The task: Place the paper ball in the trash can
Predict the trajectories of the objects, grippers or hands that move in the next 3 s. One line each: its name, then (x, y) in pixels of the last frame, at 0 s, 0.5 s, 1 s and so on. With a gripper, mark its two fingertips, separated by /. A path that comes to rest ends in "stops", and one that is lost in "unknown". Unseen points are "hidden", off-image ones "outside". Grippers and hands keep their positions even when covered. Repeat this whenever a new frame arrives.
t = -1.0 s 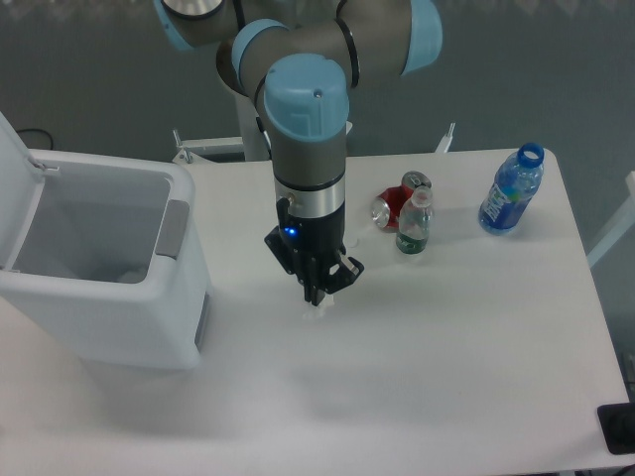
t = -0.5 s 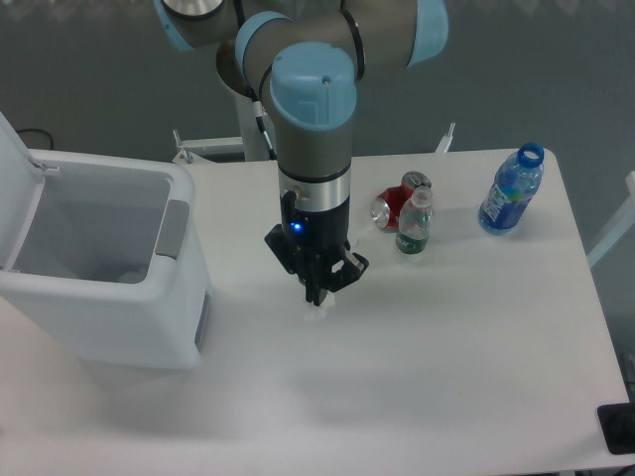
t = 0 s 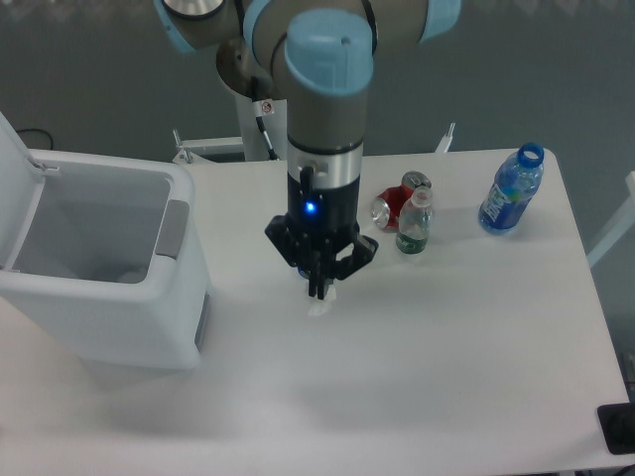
white paper ball: (321, 302) (276, 270) (198, 245) (120, 221) (73, 215) hidden hidden
gripper: (320, 295)/(320, 295) (273, 262)/(273, 262) (197, 206)/(197, 206) (107, 200)/(107, 200) (81, 210)/(69, 203) (112, 222)/(47, 186) (157, 222)/(92, 192)

